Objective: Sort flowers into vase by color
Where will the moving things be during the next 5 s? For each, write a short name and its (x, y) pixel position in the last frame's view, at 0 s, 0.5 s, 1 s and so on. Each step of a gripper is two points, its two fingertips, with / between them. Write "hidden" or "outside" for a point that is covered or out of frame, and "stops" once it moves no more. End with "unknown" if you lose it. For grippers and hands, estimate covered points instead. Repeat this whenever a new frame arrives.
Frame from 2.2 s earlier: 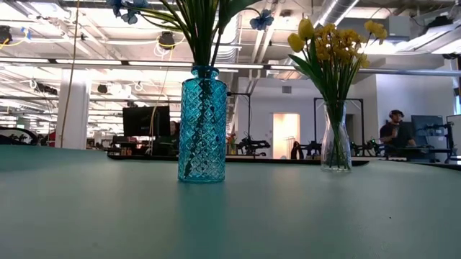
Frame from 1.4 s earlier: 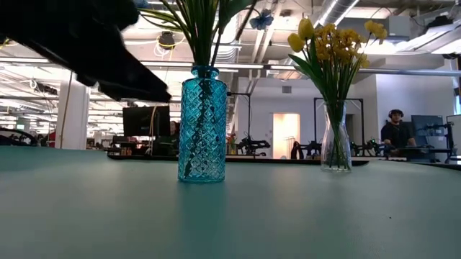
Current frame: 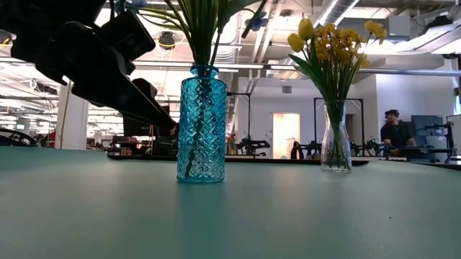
bunch of blue flowers: (200, 50) (201, 50) (201, 50) (195, 51) (190, 52) (191, 52) (193, 52) (200, 49) stops
single flower with dark green stem: (255, 16) (244, 21) (232, 26) (227, 29) (223, 32) (217, 35) (210, 39) (206, 47) (206, 50) (206, 53) (207, 56)
robot's left gripper: (173, 125)/(157, 117) (184, 106)/(172, 95) (194, 99)/(183, 84) (199, 89)/(187, 70) (201, 90)/(191, 72) (201, 89)/(191, 71) (213, 109)/(204, 96) (216, 112)/(209, 104) (215, 114)/(208, 105) stops
robot's right gripper: outside outside outside outside outside outside outside outside outside (204, 34)/(205, 35) (199, 52)/(200, 53)

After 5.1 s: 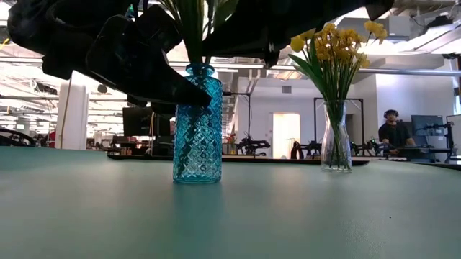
robot's left gripper: (214, 116)/(206, 107) (214, 116)/(206, 107) (215, 113)/(203, 105) (206, 101)/(187, 89) (174, 93)/(145, 79) (131, 75)/(100, 54) (123, 60)/(106, 45) (124, 51)/(108, 31) (124, 73)/(112, 55) (121, 82)/(115, 74) (117, 74)/(116, 73)
robot's right gripper: (198, 51)/(200, 52) (194, 39)/(203, 53) outside/(231, 21) outside/(237, 13) outside/(241, 24) (255, 19)/(253, 45) (283, 35)/(281, 52) (300, 50)/(299, 67) (321, 70)/(319, 78) (336, 91)/(336, 91) (361, 95)/(361, 95)

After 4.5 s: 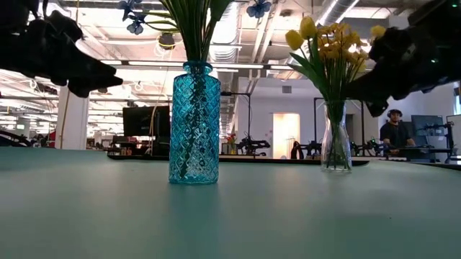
robot's left gripper: (121, 82)/(115, 74) (117, 74)/(116, 73) (115, 73)/(115, 73) (116, 77)/(116, 77) stops
robot's right gripper: (336, 91)/(336, 91) (361, 95)/(361, 95) (367, 98)/(367, 98) stops

